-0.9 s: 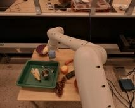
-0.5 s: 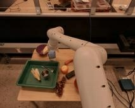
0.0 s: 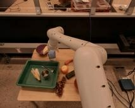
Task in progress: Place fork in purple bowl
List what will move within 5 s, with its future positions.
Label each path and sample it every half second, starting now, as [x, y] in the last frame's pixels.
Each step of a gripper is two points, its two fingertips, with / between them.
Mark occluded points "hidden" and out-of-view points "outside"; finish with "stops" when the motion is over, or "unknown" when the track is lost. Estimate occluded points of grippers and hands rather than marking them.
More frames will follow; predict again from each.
robot's right gripper: [56, 52]/[44, 54] [56, 52]/[44, 54] [57, 51]/[44, 54] [55, 51]/[42, 55] [55, 52]/[42, 56] [54, 55]/[41, 60] [51, 61]/[38, 67] [46, 65]/[36, 69] [47, 66]/[40, 68] [53, 64]/[44, 67] [53, 65]/[45, 68]

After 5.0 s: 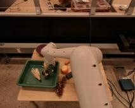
metal fork: [48, 69] [48, 69] [47, 69] [47, 69] [47, 69] [45, 62] [43, 56] [43, 52] [43, 47] [44, 48] [44, 49]
green plastic tray: [39, 74] [39, 74] [40, 73] [40, 72] stops
peeled toy banana: [36, 74] [36, 74] [37, 72] [38, 71] [38, 70] stops
robot's right gripper: [53, 65]/[45, 68] [53, 67]/[44, 70] [52, 68]/[44, 71] [49, 69]/[48, 69] [48, 68]/[47, 69] [45, 63]/[44, 64] [42, 57]/[41, 57] [41, 48]/[40, 49] [41, 45]/[39, 45] [46, 44]/[37, 46] [48, 44]/[36, 46]

